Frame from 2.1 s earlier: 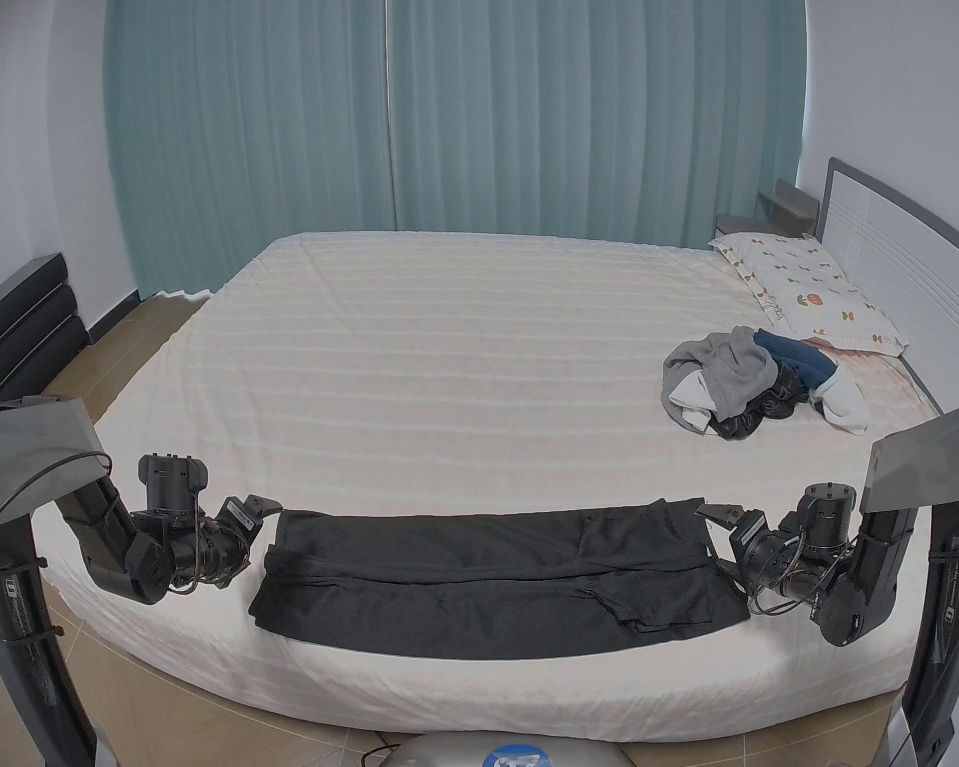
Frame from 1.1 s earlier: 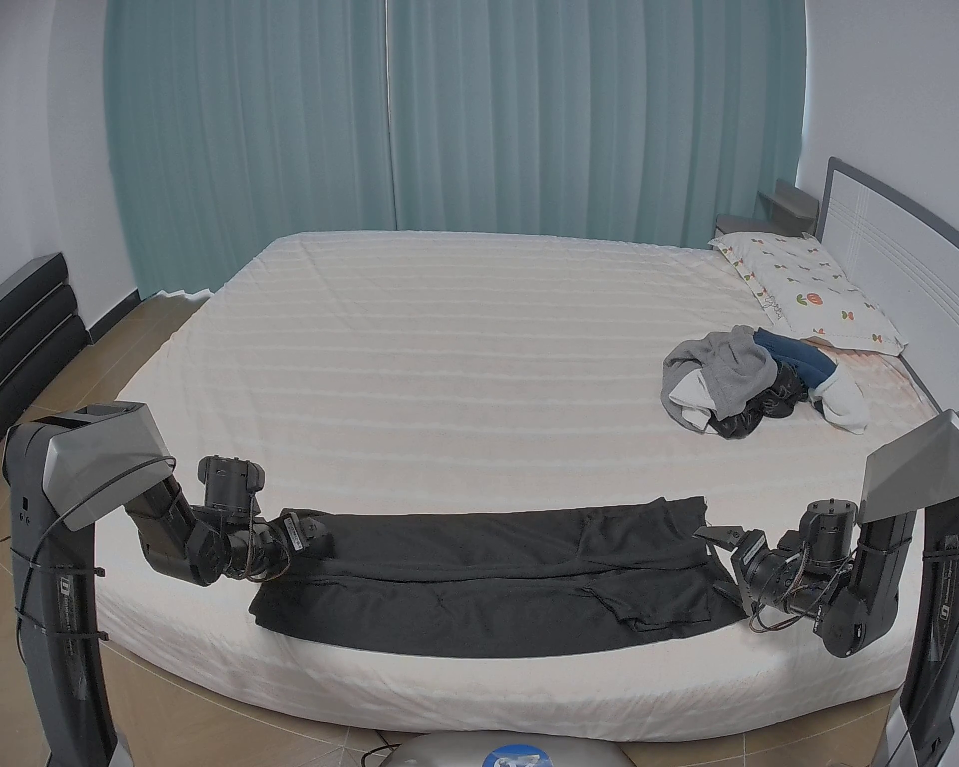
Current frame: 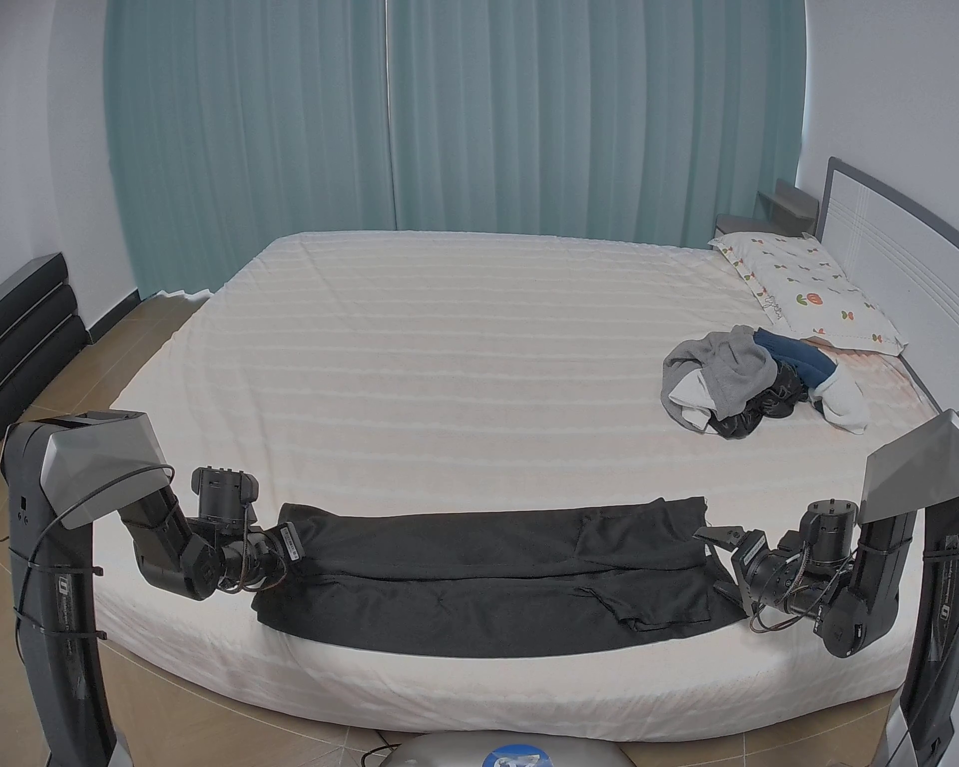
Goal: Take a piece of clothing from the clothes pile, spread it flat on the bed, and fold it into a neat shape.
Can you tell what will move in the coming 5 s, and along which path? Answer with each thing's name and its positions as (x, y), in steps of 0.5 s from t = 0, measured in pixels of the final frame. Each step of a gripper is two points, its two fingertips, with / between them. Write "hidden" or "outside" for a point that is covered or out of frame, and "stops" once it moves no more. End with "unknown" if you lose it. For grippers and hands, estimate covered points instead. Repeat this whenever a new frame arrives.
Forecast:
black trousers: (501, 581) (496, 579) (493, 579) (493, 580) (494, 580) (493, 577) (491, 573) (489, 570) (479, 567) (468, 564) (464, 567)
robot's left gripper: (292, 548)/(296, 547) (273, 536)/(276, 534) (267, 535)/(274, 532) (260, 552)/(311, 530) (285, 549)/(289, 547) (267, 536)/(271, 534) (261, 528)/(265, 526) (271, 532)/(275, 530) (286, 515)/(290, 512) (280, 520)/(284, 517) (261, 532)/(265, 530)

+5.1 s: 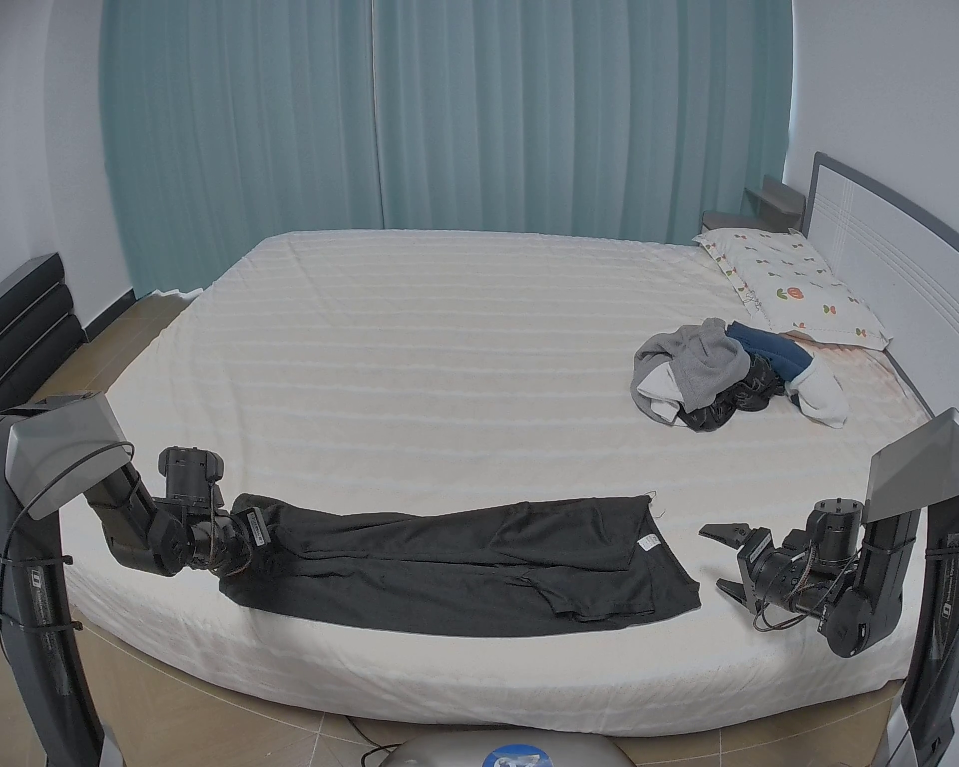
black trousers: (463, 568) (463, 568) (463, 568) (463, 568) (464, 569) (456, 570) (443, 572) (429, 573) (411, 573) (386, 584) (383, 587)
robot's left gripper: (255, 536)/(259, 534) (204, 537)/(255, 519) (216, 528)/(261, 503) (246, 540)/(297, 525) (265, 538)/(270, 536) (240, 517)/(244, 515) (249, 512)/(253, 510) (297, 508)/(302, 505) (386, 494)/(392, 492) (446, 522)/(451, 520) (430, 537)/(497, 503)

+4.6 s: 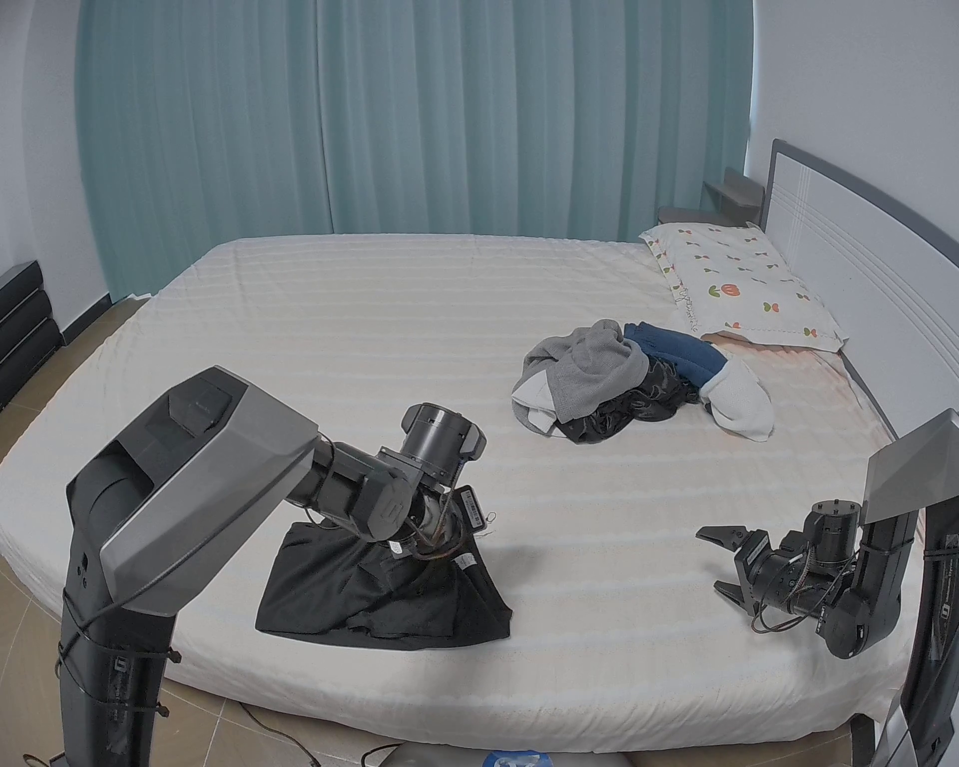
black trousers: (382, 587) (384, 587) (389, 587) (394, 586) (430, 587) (487, 590) (544, 592) (566, 593) stops
robot's left gripper: (448, 530)/(457, 526) (421, 534)/(488, 498) (356, 567)/(412, 518) (298, 570)/(335, 512) stops
robot's right gripper: (704, 526)/(719, 576) (704, 527)/(720, 577) (704, 527)/(719, 577) (703, 527)/(719, 578) (703, 528)/(719, 578) (704, 527)/(719, 577) (701, 521)/(718, 571) (649, 516)/(678, 565) (539, 497)/(584, 544) (555, 502)/(605, 543) (629, 478)/(671, 522)

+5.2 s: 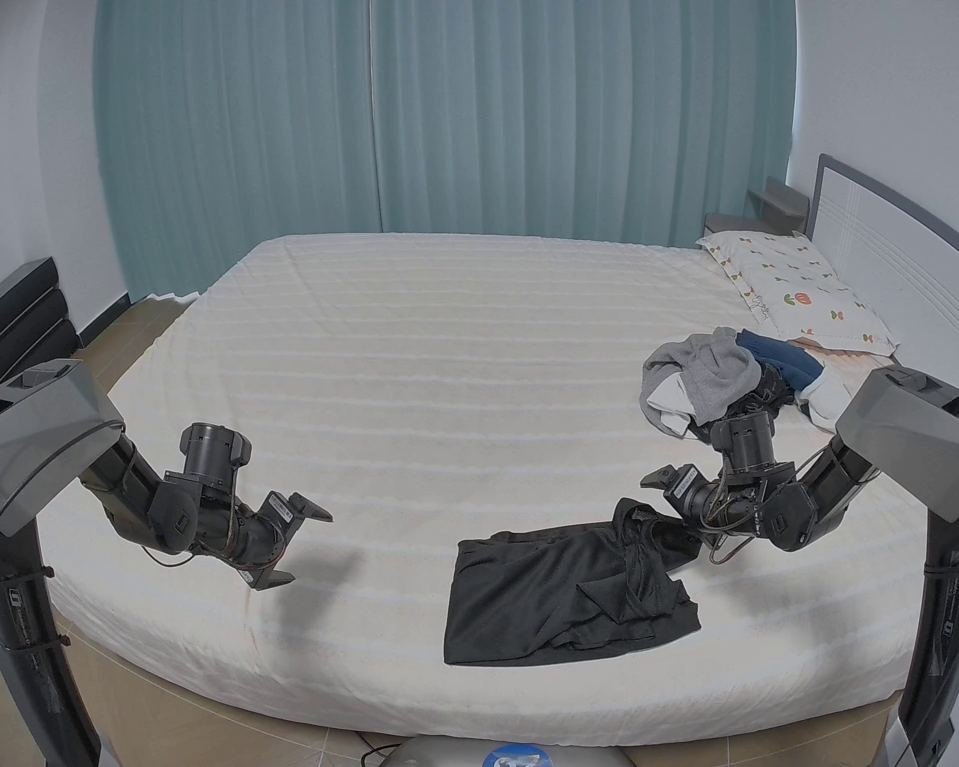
robot's right gripper: (647, 476)/(687, 522) (626, 468)/(666, 515) (575, 463)/(618, 508) (629, 465)/(666, 510) (656, 492)/(690, 538) (645, 547)/(682, 580) (634, 572)/(657, 585) (682, 595)/(684, 596) (700, 602)/(702, 603) (697, 591)/(727, 603) (684, 578)/(721, 591)

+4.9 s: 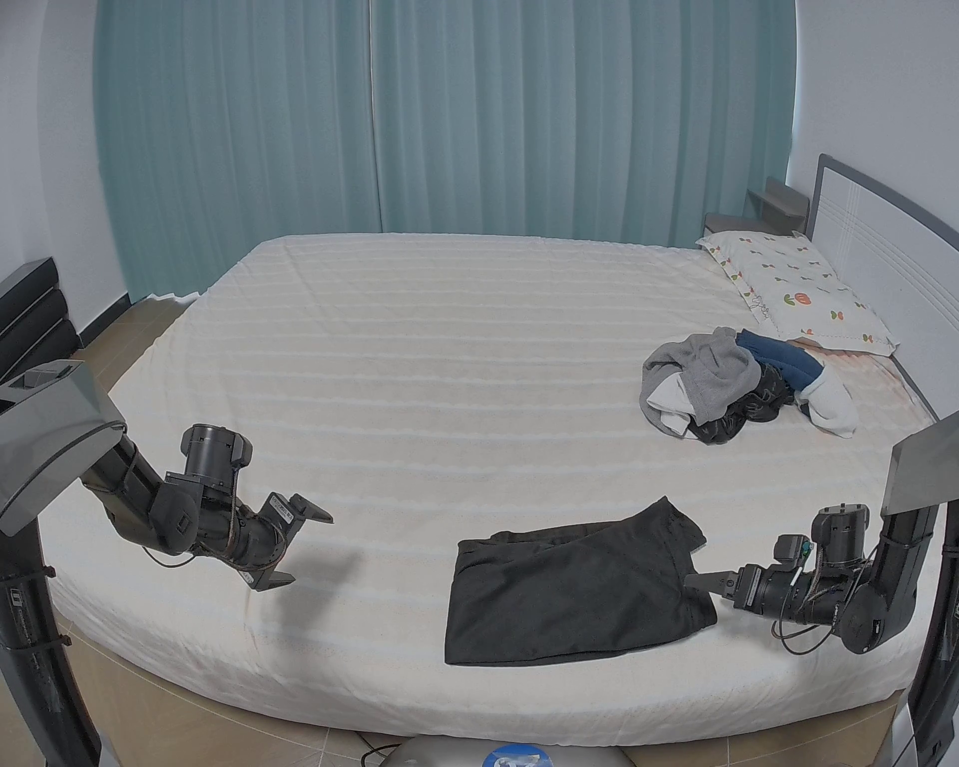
robot's right gripper: (691, 572)/(727, 586) (687, 604)/(696, 606) (703, 619)/(706, 619) (696, 578)/(734, 587) (665, 503)/(700, 524) (636, 493)/(671, 518) (660, 512)/(662, 513) (675, 510)/(677, 512) (679, 508)/(681, 510) (671, 498)/(705, 527) (682, 557)/(722, 578)

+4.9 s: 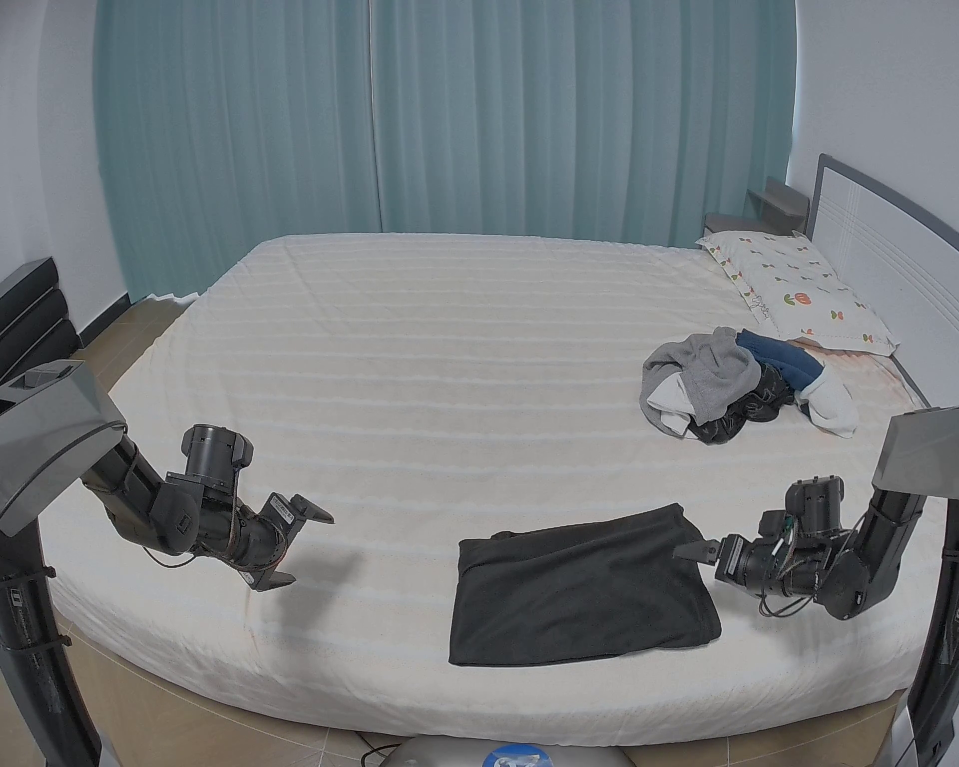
black trousers: (586, 589) (586, 589) (587, 591) (589, 593) (586, 593) (571, 594) (525, 597) (522, 601) stops
robot's left gripper: (295, 576)/(331, 520) (295, 576)/(331, 520) (295, 576)/(331, 520) (295, 576)/(331, 520) (295, 575)/(332, 518) (325, 590)/(365, 532) (333, 596)/(375, 539) (337, 590)/(384, 539) (364, 584)/(421, 549) (371, 590)/(430, 567) (388, 588)/(445, 568)
robot's right gripper: (679, 544)/(719, 567) (683, 599)/(723, 612) (710, 631)/(712, 631) (708, 632)/(726, 634) (707, 568)/(737, 597) (716, 533)/(734, 574) stops

